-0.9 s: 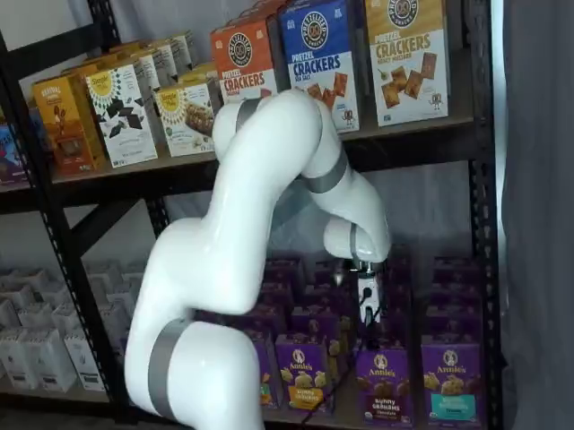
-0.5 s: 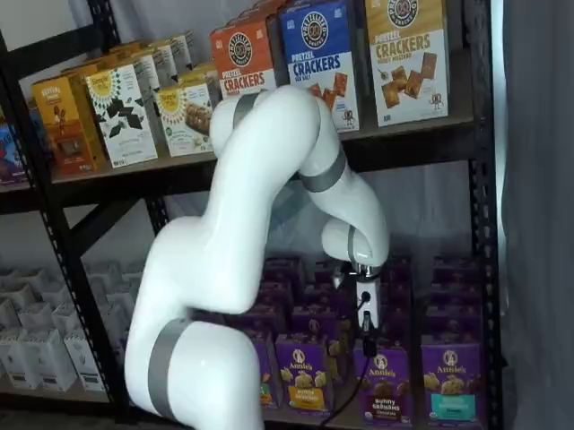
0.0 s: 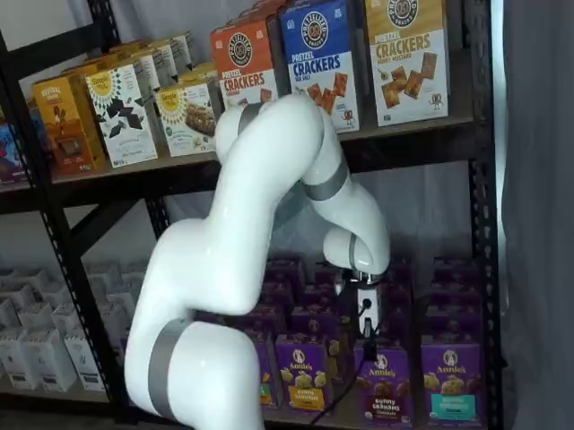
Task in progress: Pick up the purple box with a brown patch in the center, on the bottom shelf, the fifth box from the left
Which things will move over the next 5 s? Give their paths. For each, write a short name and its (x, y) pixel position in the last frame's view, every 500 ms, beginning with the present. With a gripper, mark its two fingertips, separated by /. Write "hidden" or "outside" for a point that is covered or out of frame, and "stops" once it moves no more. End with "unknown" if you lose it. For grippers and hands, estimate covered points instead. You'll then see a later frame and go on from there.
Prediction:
purple chocolate Bunny Grahams box: (384, 385) (384, 385) (384, 385) (384, 385) (384, 385) (384, 385) (384, 386) (383, 387) (380, 387) (373, 386) (365, 385)
gripper: (371, 357)/(374, 329) (374, 364)/(377, 336) (374, 372)/(377, 344) (375, 374)/(377, 351) (376, 374)/(378, 355) (377, 371)/(379, 355) (378, 369)/(379, 357) (378, 368)/(378, 358) (377, 366)/(378, 358) (368, 363)/(368, 354) (353, 364)/(355, 354)

